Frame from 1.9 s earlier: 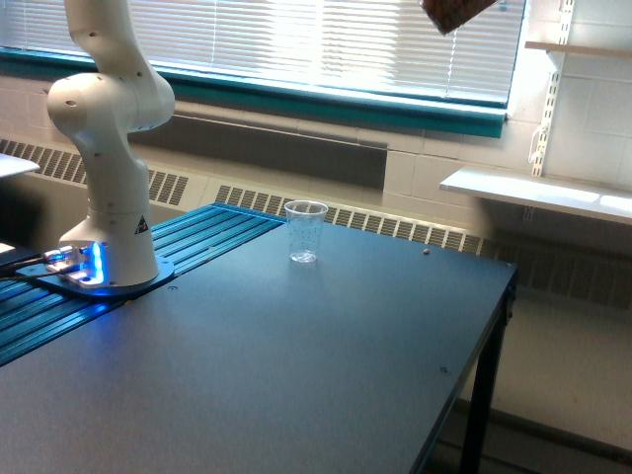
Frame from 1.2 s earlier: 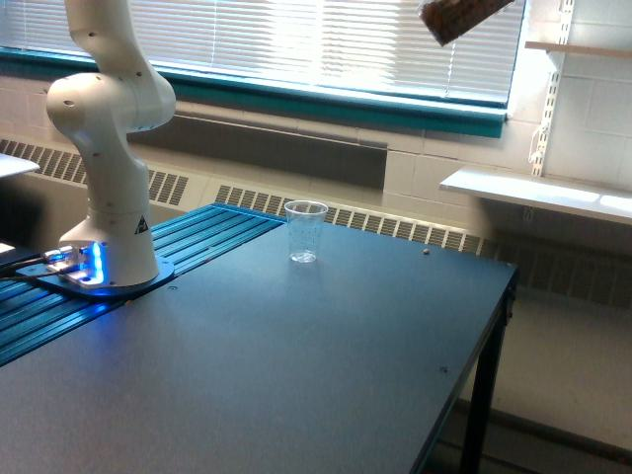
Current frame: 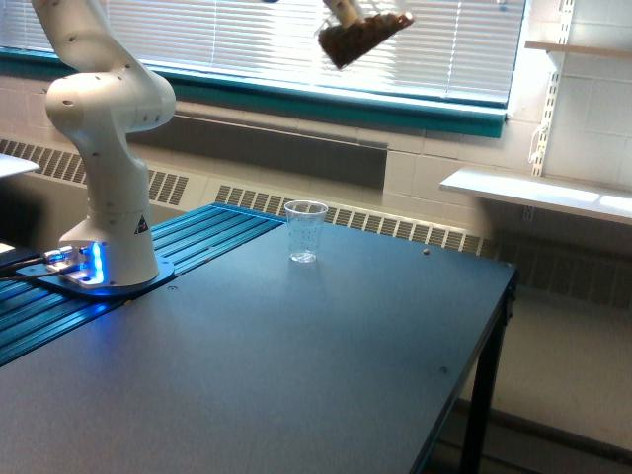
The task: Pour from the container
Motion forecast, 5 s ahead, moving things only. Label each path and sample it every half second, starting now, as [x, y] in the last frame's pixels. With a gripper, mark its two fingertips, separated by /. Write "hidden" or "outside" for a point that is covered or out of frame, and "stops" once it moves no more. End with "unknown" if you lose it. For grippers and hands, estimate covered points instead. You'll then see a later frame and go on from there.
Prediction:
clear plastic cup: [362, 28] [344, 47] [324, 60] [315, 69] [308, 72] [296, 71] [282, 70] [272, 72] [272, 88] [273, 103] [274, 115]
dark red beans: [357, 39] [337, 63] [318, 76] [310, 84] [304, 85] [291, 84] [278, 83] [266, 85] [265, 99] [265, 113] [266, 125]
gripper: [359, 34]/[361, 36] [338, 60]/[339, 62] [319, 73]/[320, 75] [309, 82]/[309, 83] [305, 86]/[305, 88] [291, 68]/[291, 70] [275, 72]/[275, 74] [269, 81]/[269, 82] [268, 95]/[268, 96] [270, 111]/[270, 112] [273, 126]/[273, 127]

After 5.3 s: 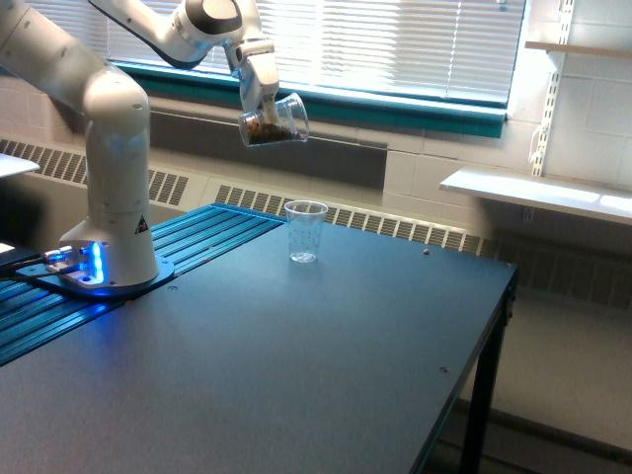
clear plastic cup: [275, 122] [268, 128] [266, 136] [264, 146] [261, 157] [260, 165] [260, 171] [260, 178] [266, 179] [273, 180] [280, 181]
dark red beans: [267, 132] [260, 139] [257, 146] [255, 156] [253, 166] [253, 174] [253, 181] [254, 187] [260, 189] [266, 191] [272, 191]
gripper: [272, 130]/[271, 131] [265, 136]/[264, 137] [263, 142]/[262, 143] [261, 152]/[260, 153] [258, 163]/[258, 164] [256, 171]/[255, 172] [256, 178]/[255, 178] [256, 183]/[255, 184] [261, 185]/[260, 186] [268, 186]/[267, 187] [275, 186]/[274, 187]

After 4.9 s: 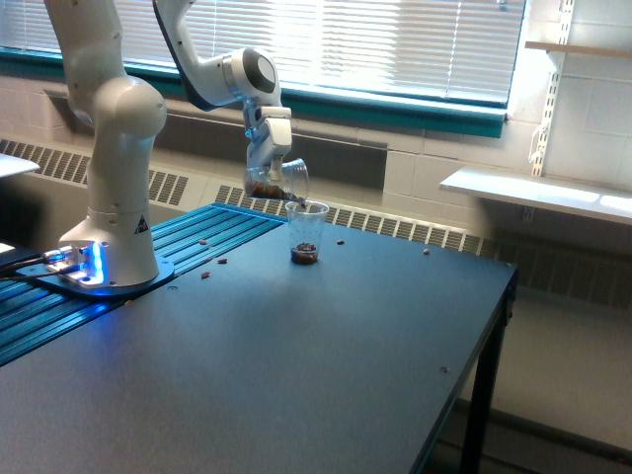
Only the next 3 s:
clear plastic cup: [278, 182] [287, 179] [291, 177] [290, 176] [288, 175] stops
dark red beans: [270, 192] [279, 190] [292, 213] [296, 225] [305, 250] stops
gripper: [273, 187]/[272, 188] [282, 184]/[281, 185] [287, 182]/[286, 183] [286, 182]/[284, 184] [284, 181]/[282, 182] stops

